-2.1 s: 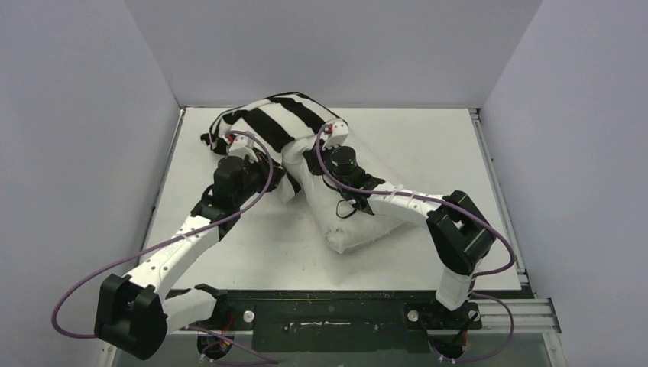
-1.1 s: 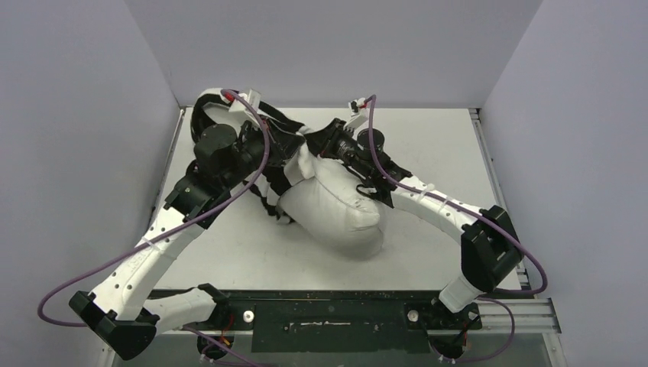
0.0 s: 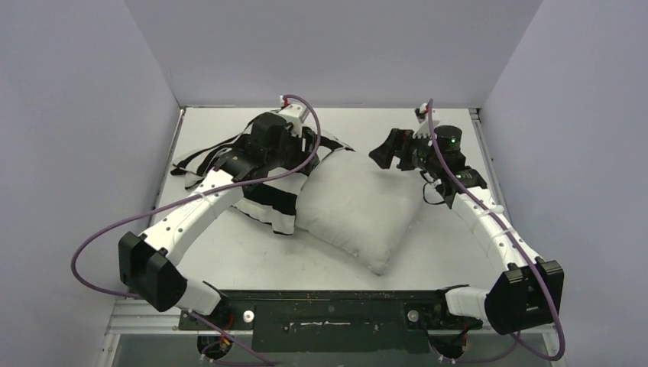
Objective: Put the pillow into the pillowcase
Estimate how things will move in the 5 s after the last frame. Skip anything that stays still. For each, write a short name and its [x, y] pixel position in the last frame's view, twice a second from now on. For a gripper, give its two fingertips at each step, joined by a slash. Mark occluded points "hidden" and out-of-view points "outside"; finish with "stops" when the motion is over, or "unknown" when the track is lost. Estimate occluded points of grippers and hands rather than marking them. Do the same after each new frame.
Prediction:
black-and-white striped pillowcase: [260, 177] [263, 173] [265, 170] [267, 166] [267, 166] [267, 166] [268, 166] [266, 165] [267, 164] [270, 165] [274, 165]
robot's left gripper: [299, 153]/[317, 159] [323, 162]/[324, 162] [356, 178]/[358, 178] [324, 166]/[340, 171] [292, 213]/[304, 217] [299, 197]/[301, 197] [310, 234]/[312, 234] [299, 207]/[314, 211] [258, 165]/[273, 163] [256, 172]/[270, 169] [264, 180]/[278, 177]
robot's right gripper: [370, 154]/[394, 152] [356, 193]/[376, 186] [356, 182]/[370, 180] [356, 177]/[373, 175] [336, 204]/[357, 182] [325, 209]/[330, 201] [322, 184]/[325, 182] [321, 171]/[340, 166] [314, 148]/[329, 154] [297, 140]/[302, 145] [332, 164]/[333, 164]

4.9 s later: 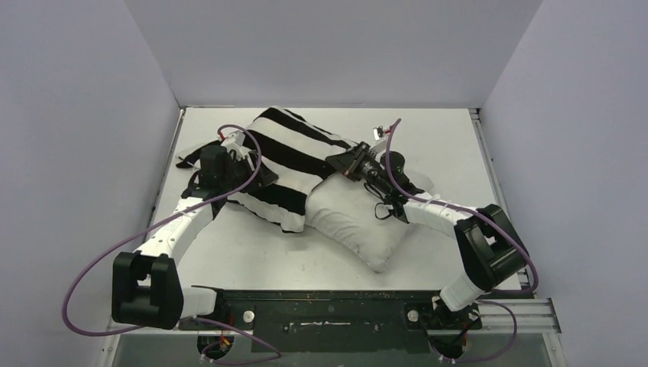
white pillow: [353, 205] [356, 202] [358, 199] [354, 199] [339, 205] [330, 206] [334, 203] [335, 200] [338, 195] [339, 194] [343, 200]
black-and-white striped pillowcase: [273, 165] [276, 164] [280, 163] [279, 157] [273, 143] [276, 126] [287, 123] [292, 120] [293, 113] [282, 118] [260, 136]
robot's left gripper: [263, 179]/[276, 176] [267, 181]/[283, 181] [256, 191]/[275, 188] [253, 194]/[277, 191] [247, 188]/[271, 186] [236, 146]/[257, 149] [271, 155]/[283, 157] [288, 138]/[289, 139] [303, 127]/[304, 127] [310, 135]/[311, 135] [322, 141]/[324, 141]
robot's right gripper: [328, 158]/[329, 159] [342, 152]/[357, 155] [319, 211]/[339, 182] [329, 234]/[334, 206] [327, 208]/[328, 205] [331, 171]/[334, 169] [339, 173]/[341, 171] [320, 168]/[346, 154] [310, 152]/[331, 145] [325, 138]/[329, 138] [319, 142]/[322, 142]

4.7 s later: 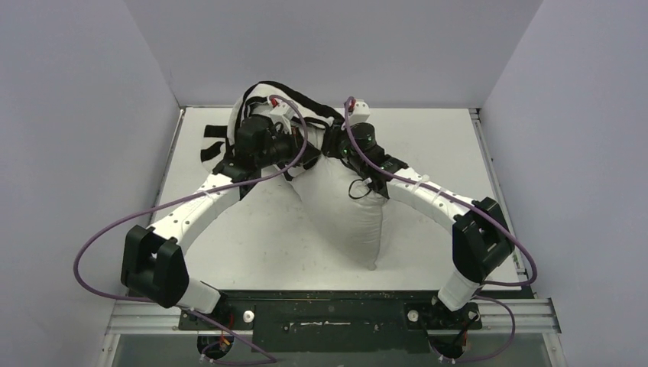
white pillow: [339, 195] [346, 206] [357, 196] [364, 193] [362, 198] [357, 196] [356, 197] [355, 196] [355, 195] [354, 193] [352, 190]
black-and-white striped pillowcase: [270, 127] [249, 145] [271, 149] [281, 152] [274, 151] [272, 148] [271, 147] [272, 142] [272, 141] [274, 142] [277, 143]
robot's left gripper: [320, 152]/[321, 152] [329, 138]/[330, 138] [317, 138]/[328, 140] [305, 158]/[317, 161] [313, 155]/[314, 155] [317, 150]/[323, 151] [295, 150]/[313, 155] [309, 149]/[311, 150] [322, 176]/[324, 176] [295, 160]/[306, 159] [255, 168]/[269, 164]
robot's right gripper: [320, 139]/[324, 139] [322, 147]/[326, 147] [347, 146]/[370, 144] [347, 157]/[373, 143] [331, 169]/[342, 161] [330, 158]/[332, 158] [328, 158]/[330, 157] [328, 157]/[330, 157] [332, 152]/[334, 152] [327, 147]/[345, 146] [297, 193]/[318, 168]

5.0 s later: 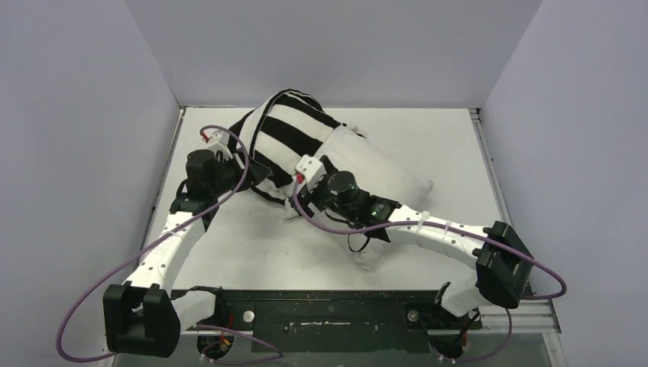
white pillow: [352, 190] [352, 188] [352, 185] [351, 179] [349, 175] [349, 175] [349, 175] [348, 174] [352, 171] [355, 170] [351, 174]
black-and-white striped pillowcase: [277, 143] [275, 142] [273, 138] [273, 134] [275, 131] [275, 131] [275, 131] [267, 137] [262, 147] stops
robot's left gripper: [257, 173]/[269, 169] [276, 204]/[284, 200] [276, 198]/[285, 194] [288, 205]/[289, 205] [283, 219]/[285, 218] [275, 182]/[288, 178] [278, 180]/[280, 179] [294, 199]/[295, 199] [293, 192]/[295, 192] [295, 194]/[296, 194] [301, 173]/[302, 173]
robot's right gripper: [295, 198]/[315, 172] [303, 204]/[313, 187] [303, 191]/[307, 186] [306, 172]/[310, 170] [305, 166]/[309, 165] [304, 167]/[308, 166] [303, 168]/[306, 167] [304, 164]/[307, 163] [294, 170]/[316, 162] [316, 206]/[335, 178] [321, 176]/[323, 174]

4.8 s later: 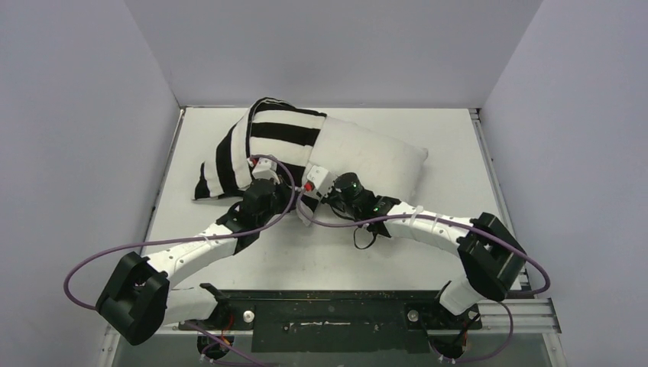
white pillow: [355, 170] [342, 181] [329, 191] [318, 200] [317, 200] [316, 200] [316, 200] [315, 202] [315, 202] [319, 199] [324, 188]
black-and-white striped pillowcase: [262, 151] [266, 146] [270, 140] [274, 136] [276, 138] [278, 139] [281, 139] [283, 136] [282, 136] [281, 136] [275, 135]
robot's left gripper: [297, 192]/[298, 192] [317, 119]/[319, 119] [336, 144]/[348, 146] [290, 140]/[308, 146] [294, 143]/[310, 151] [326, 149]/[328, 150] [326, 178]/[328, 178] [257, 151]/[276, 147] [247, 187]/[266, 182] [255, 183]/[257, 182] [272, 187]/[273, 187]
robot's right gripper: [332, 192]/[335, 187] [311, 133]/[313, 132] [337, 161]/[348, 164] [344, 148]/[369, 143] [326, 179]/[350, 172] [331, 177]/[339, 176] [339, 166]/[341, 167] [333, 161]/[353, 160] [294, 191]/[320, 171] [280, 186]/[286, 180] [292, 158]/[295, 158]

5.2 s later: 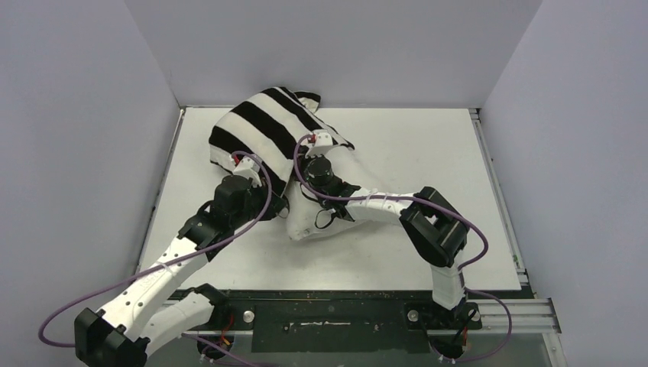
white pillow: [327, 182] [310, 200] [308, 209] [312, 208] [306, 212] [307, 218] [307, 220] [305, 223] [306, 220] [308, 217] [309, 215]
black-and-white striped pillowcase: [271, 135] [233, 153] [228, 166] [238, 164] [235, 154] [234, 157] [234, 159] [232, 159] [243, 149] [254, 138] [264, 129]
robot's left gripper: [284, 203]/[286, 203] [288, 159]/[290, 159] [306, 131]/[314, 131] [262, 130]/[274, 131] [269, 147]/[282, 151] [276, 144]/[278, 144] [269, 147]/[279, 149] [269, 139]/[284, 144] [282, 141]/[284, 141] [309, 144]/[310, 144] [309, 164]/[311, 164]
robot's right gripper: [293, 157]/[297, 157] [293, 160]/[296, 159] [306, 168]/[307, 169] [316, 173]/[318, 173] [313, 168]/[321, 168] [287, 150]/[304, 145] [293, 159]/[295, 159] [287, 161]/[289, 160] [288, 160]/[290, 159] [297, 144]/[299, 144] [310, 144]/[312, 145]

